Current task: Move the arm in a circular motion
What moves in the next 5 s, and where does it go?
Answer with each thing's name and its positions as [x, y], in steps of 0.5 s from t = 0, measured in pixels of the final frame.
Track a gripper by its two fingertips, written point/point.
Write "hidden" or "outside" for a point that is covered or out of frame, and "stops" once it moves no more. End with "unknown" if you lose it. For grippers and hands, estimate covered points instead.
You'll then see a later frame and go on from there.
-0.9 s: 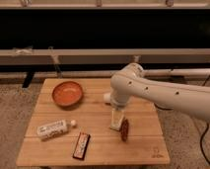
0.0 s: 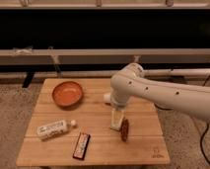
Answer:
robot's right gripper: [114, 123]/[111, 100] [114, 123]/[111, 100] [114, 123]/[111, 100] [118, 130]/[113, 106] [115, 145]/[107, 119] [99, 151]/[87, 125] [81, 146]/[66, 122] [75, 140]/[59, 119] [74, 135]/[58, 114] [68, 118]/[54, 98] [68, 117]/[54, 98]

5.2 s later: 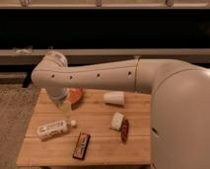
robot's right gripper: [68, 117]/[54, 98] [70, 119]/[56, 99] [82, 125]/[68, 102] [77, 119]/[64, 98] [71, 106]/[60, 88] [81, 91]/[73, 74] [98, 90]/[93, 72] [115, 97]/[111, 79] [124, 110]/[121, 89] [116, 126]/[112, 102] [98, 128]/[88, 105]

